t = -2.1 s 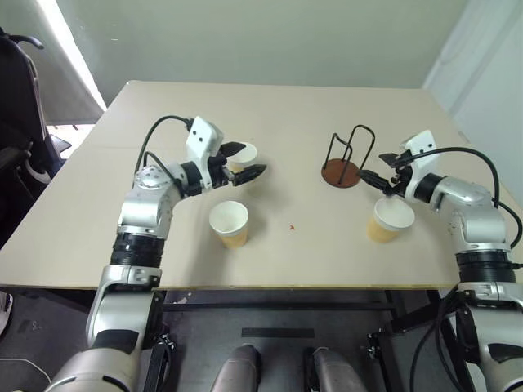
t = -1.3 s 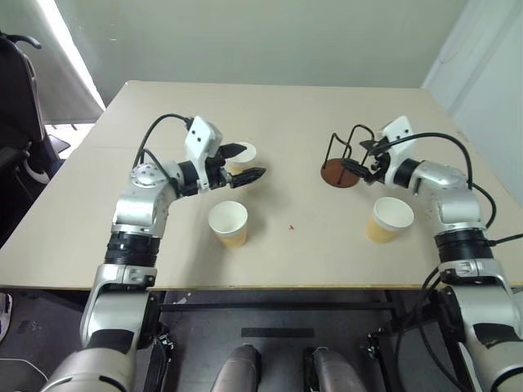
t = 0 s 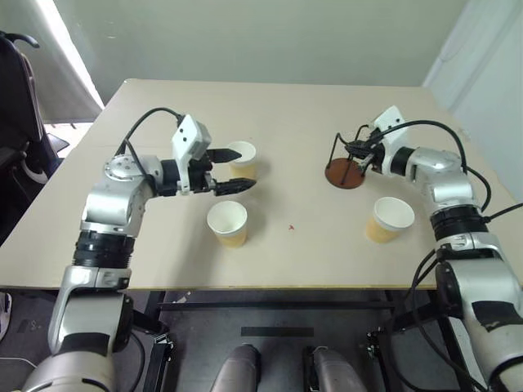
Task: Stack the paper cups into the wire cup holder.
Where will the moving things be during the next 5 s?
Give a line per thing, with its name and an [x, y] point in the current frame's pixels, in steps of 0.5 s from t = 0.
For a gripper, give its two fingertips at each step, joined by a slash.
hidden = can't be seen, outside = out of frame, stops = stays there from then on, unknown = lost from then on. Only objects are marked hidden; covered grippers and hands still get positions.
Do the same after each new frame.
wire cup holder with wooden base: [349, 159] [333, 175] [315, 193] [304, 209] [304, 212] stops
yellow and white paper cup: [389, 220] [389, 220] [389, 220] [389, 220] [389, 220] [389, 220] [389, 220] [386, 220] [385, 221] [383, 216] [363, 181]
left gripper: [242, 155]/[257, 181] [247, 170]/[256, 199] [250, 188]/[254, 221] [250, 204]/[249, 237] [249, 203]/[249, 237] [249, 201]/[249, 235] [252, 197]/[252, 232] [255, 196]/[255, 231] [252, 192]/[253, 227] [248, 187]/[250, 221] [243, 180]/[246, 214]
right gripper: [346, 143]/[344, 147] [333, 159]/[331, 164] [315, 180]/[313, 185] [304, 196]/[302, 206] [309, 198]/[305, 222] [319, 195]/[314, 231] [349, 185]/[342, 222] [370, 209]/[370, 245] [377, 219]/[375, 240] [381, 222]/[378, 230] [367, 185]/[360, 196]

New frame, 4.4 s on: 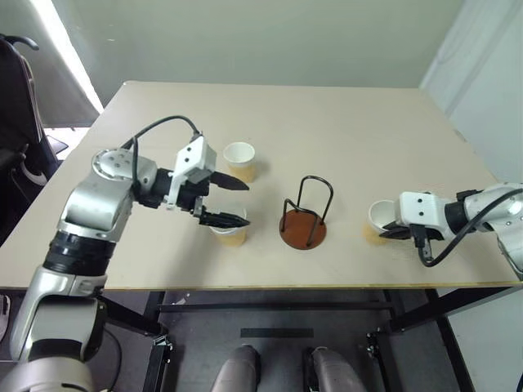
yellow and white paper cup: [385, 221] [370, 192] [338, 155] [321, 176] [311, 196] [306, 212] stops
left gripper: [249, 189]/[251, 223] [244, 181]/[246, 215] [242, 178]/[245, 212] [242, 178]/[245, 211] [241, 178]/[245, 210] [234, 179]/[236, 212] [222, 185]/[219, 221] [220, 197]/[213, 233] [220, 207]/[211, 242] [224, 207]/[213, 243] [229, 207]/[216, 243]
right gripper: [382, 227]/[379, 235] [373, 195]/[366, 205] [346, 160]/[337, 172] [327, 179]/[320, 190] [316, 178]/[312, 202] [319, 158]/[316, 199] [330, 146]/[327, 190] [332, 152]/[329, 195] [334, 158]/[332, 200] [340, 168]/[340, 210] [346, 178]/[347, 220]

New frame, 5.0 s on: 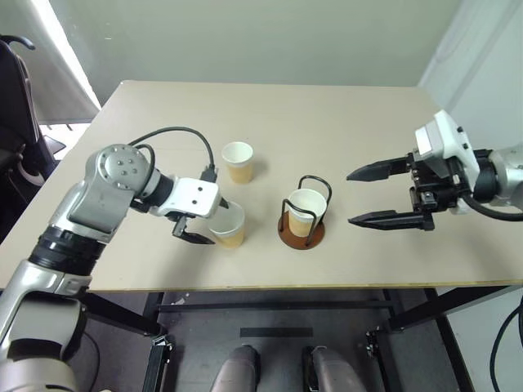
yellow and white paper cup: [229, 224] [229, 224] [230, 210] [243, 174] [266, 155] [289, 157] [301, 172] [304, 180] [303, 181] [304, 184] [306, 186]
left gripper: [229, 207]/[216, 243] [226, 219]/[221, 237] [224, 216]/[226, 225] [234, 177]/[239, 187] [256, 158]/[261, 169] [276, 157]/[283, 171] [288, 172]/[293, 185] [292, 179]/[296, 192] [292, 182]/[295, 194] [294, 184]/[297, 196] [296, 187]/[298, 198]
right gripper: [346, 178]/[347, 220] [349, 176]/[351, 217] [351, 176]/[353, 216] [355, 171]/[357, 210] [351, 174]/[350, 214] [364, 172]/[360, 209] [398, 164]/[393, 203] [409, 160]/[402, 202] stops

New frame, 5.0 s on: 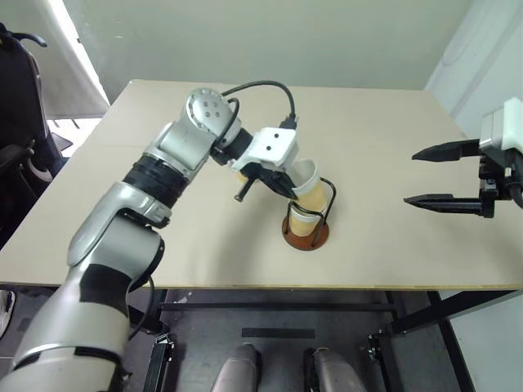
yellow and white paper cup: [306, 186] [307, 199] [307, 207] stops
yellow and white paper cup: [244, 162] [244, 162] [244, 162] [244, 162] [244, 162] [244, 162] hidden [279, 131] [289, 143] [295, 158] [302, 173]
left gripper: [296, 187]/[298, 198] [302, 177]/[293, 203] [292, 161]/[280, 197] [262, 147]/[256, 181] [252, 149]/[245, 179] [251, 154]/[245, 179] [249, 163]/[249, 170] [272, 140]/[279, 149] [280, 148]/[286, 161] [284, 159]/[291, 175] [290, 171]/[295, 189]
right gripper: [411, 158]/[403, 199] [412, 156]/[403, 198] [405, 146]/[395, 189] [389, 147]/[381, 190] [385, 148]/[378, 191] [383, 150]/[377, 193] [383, 151]/[377, 193] stops

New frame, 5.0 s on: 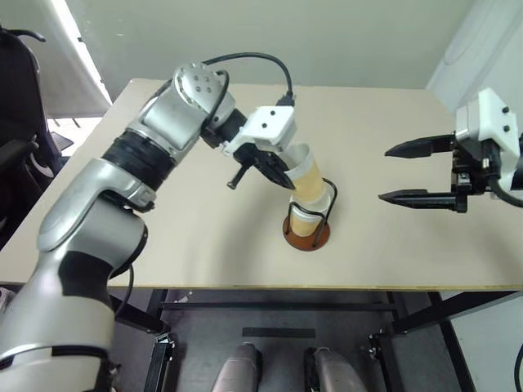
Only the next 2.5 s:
yellow and white paper cup: [302, 173] [306, 174] [310, 177] [310, 185] [312, 200] [312, 200]
left gripper: [290, 171]/[295, 189] [295, 173]/[299, 191] [299, 175]/[302, 193] [300, 181]/[301, 198] [317, 188]/[302, 205] [337, 125]/[324, 167]

